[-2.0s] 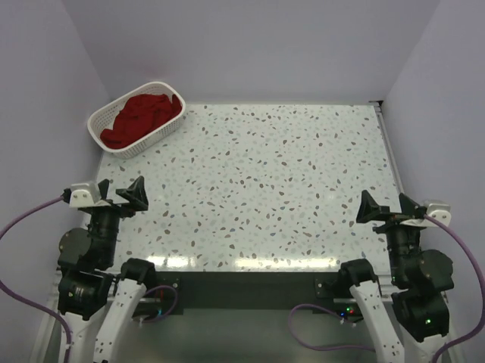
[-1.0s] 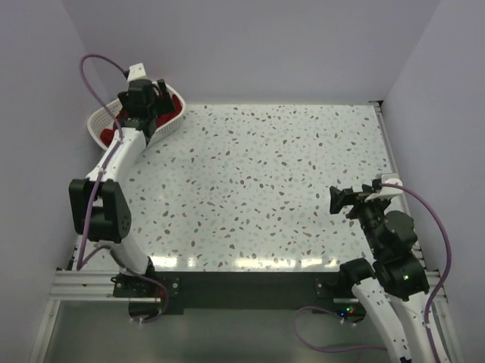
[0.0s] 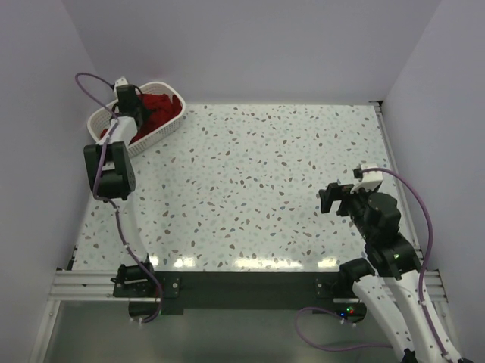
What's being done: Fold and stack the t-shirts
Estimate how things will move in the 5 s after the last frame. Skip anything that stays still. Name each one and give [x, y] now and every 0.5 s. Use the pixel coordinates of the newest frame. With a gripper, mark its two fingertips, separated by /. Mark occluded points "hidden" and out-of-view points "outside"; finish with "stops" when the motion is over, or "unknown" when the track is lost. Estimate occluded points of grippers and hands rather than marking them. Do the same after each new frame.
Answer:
red t-shirt: [141, 119] [139, 96] [170, 114] [252, 179] [270, 193] [270, 193] [270, 193] [270, 193] [270, 193] [269, 192] [264, 163]
robot's left gripper: [144, 112]/[144, 112] [122, 64]/[122, 64] [149, 52]/[149, 52] [187, 109]/[210, 115] [194, 192]/[213, 193] [198, 193]/[217, 192] [188, 179]/[204, 173] [186, 166]/[197, 162] [189, 167]/[200, 165] [193, 165]/[193, 165] [157, 99]/[157, 99]
robot's right gripper: [320, 189]/[348, 185] [316, 191]/[343, 186] [316, 189]/[343, 183] [311, 176]/[338, 171] [297, 179]/[321, 177] [281, 160]/[304, 157] [272, 161]/[294, 157] [272, 166]/[293, 162] [273, 169]/[292, 164] [272, 171]/[284, 168] [303, 117]/[303, 117]

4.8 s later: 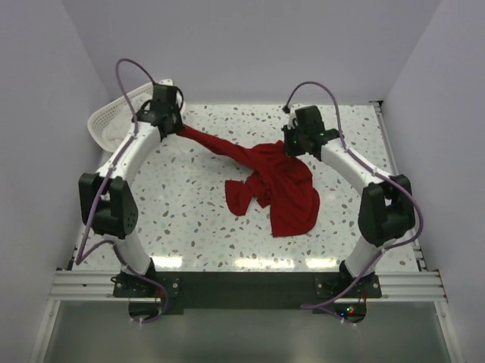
red t-shirt: [270, 180] [252, 130] [244, 137] [244, 182] [244, 189] [244, 189] [236, 183] [228, 156] [219, 151] [219, 171] [231, 194]
robot's left gripper: [175, 127]/[175, 127] [111, 64]/[111, 64] [111, 65]/[111, 65] [162, 149]/[162, 149] [159, 150]/[159, 150] [157, 149]/[157, 149] [157, 149]/[157, 149] [132, 78]/[132, 78] [5, 63]/[5, 63] [33, 33]/[33, 33] [172, 129]/[172, 129]
robot's right gripper: [286, 149]/[286, 149] [327, 91]/[327, 91] [311, 89]/[313, 88] [274, 176]/[288, 170] [257, 242]/[267, 232] [254, 252]/[262, 244] [261, 244]/[261, 244] [295, 123]/[295, 123] [411, 108]/[411, 108] [379, 100]/[379, 100] [326, 147]/[326, 147]

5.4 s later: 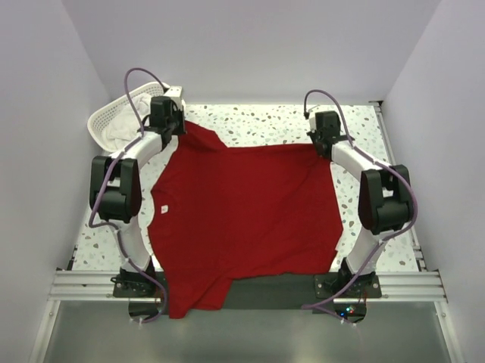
red t-shirt: [241, 212] [245, 206] [246, 203] [246, 207] [246, 218] stops
robot's left gripper: [183, 124]/[183, 124] [186, 114]/[186, 114] [184, 123]/[184, 123] [174, 133]/[174, 133] [173, 165]/[173, 165] [173, 179]/[173, 179] [177, 196]/[177, 196] stops
robot's right gripper: [326, 146]/[326, 146] [329, 131]/[329, 131] [328, 137]/[328, 137] [334, 148]/[334, 148] [339, 165]/[339, 165] [339, 172]/[339, 172] [336, 177]/[337, 177] [322, 175]/[336, 176] [322, 168]/[333, 170] [323, 156]/[334, 159] [325, 161]/[333, 163]

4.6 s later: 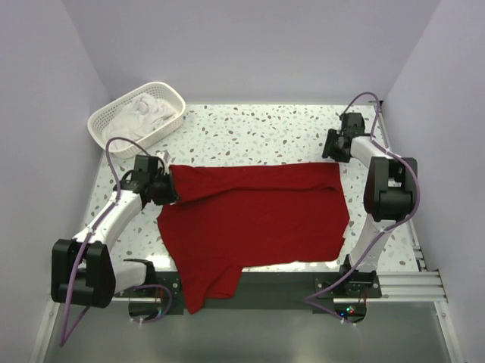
robot's left gripper: [179, 199]/[179, 199] [179, 195]/[179, 195] [180, 196]/[180, 196] [181, 207]/[181, 207] [188, 218]/[189, 218] [172, 208]/[188, 202] [169, 189]/[182, 184] [167, 183]/[177, 179] [167, 183]/[177, 179] [168, 182]/[178, 179] [166, 178]/[175, 174]
robot's right gripper: [324, 156]/[335, 158] [326, 175]/[331, 176] [330, 185]/[335, 188] [331, 185]/[338, 188] [283, 169]/[294, 168] [218, 187]/[225, 183] [208, 191]/[214, 187] [218, 201]/[218, 201] [235, 215]/[239, 211] [227, 200]/[233, 195] [274, 175]/[285, 173]

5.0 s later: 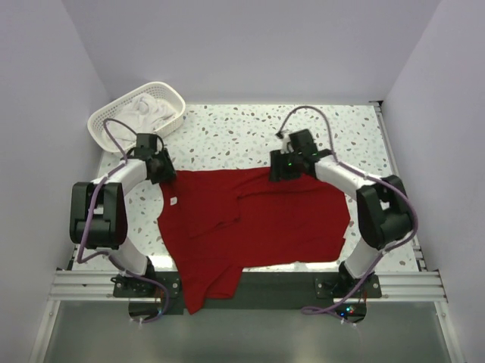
red t-shirt: [246, 222] [246, 222] [244, 215] [244, 212] [243, 209] [243, 209] [243, 209] [243, 209] [242, 209] [242, 209] [246, 197]
robot's left gripper: [166, 179]/[175, 175] [172, 175]/[174, 174] [169, 163]/[169, 163] [160, 160]/[169, 155] [173, 177]/[185, 173] [180, 176]/[191, 173] [179, 181]/[190, 178] [176, 181]/[187, 178] [174, 181]/[186, 178] [170, 168]/[182, 164] [174, 161]/[184, 157]
robot's right gripper: [269, 179]/[280, 177] [318, 163]/[327, 167] [329, 156]/[337, 160] [339, 159]/[348, 164] [335, 173]/[341, 178] [334, 177]/[339, 181] [338, 181]/[338, 181] [343, 178]/[343, 178] [341, 176]/[347, 180] [325, 153]/[332, 158] [325, 151]/[330, 156]

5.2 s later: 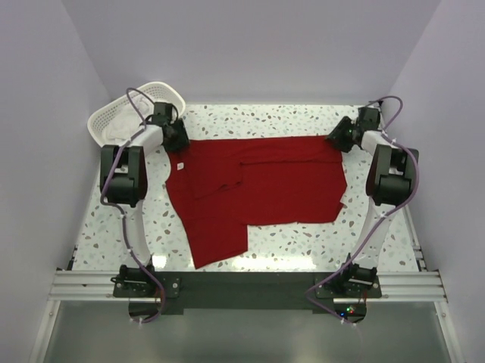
robot's left gripper: [178, 149]/[189, 144] [165, 147]/[182, 141] [159, 191]/[177, 185] [162, 191]/[179, 186] stops
robot's right gripper: [326, 138]/[334, 144] [333, 146]/[344, 152] [345, 196]/[353, 199] [338, 206]/[345, 210] [341, 203]/[346, 206] [341, 202]/[346, 205] [347, 206]/[347, 206] [340, 203]/[345, 206] [346, 207]/[346, 207] [356, 219]/[356, 219] [360, 216]/[368, 221]

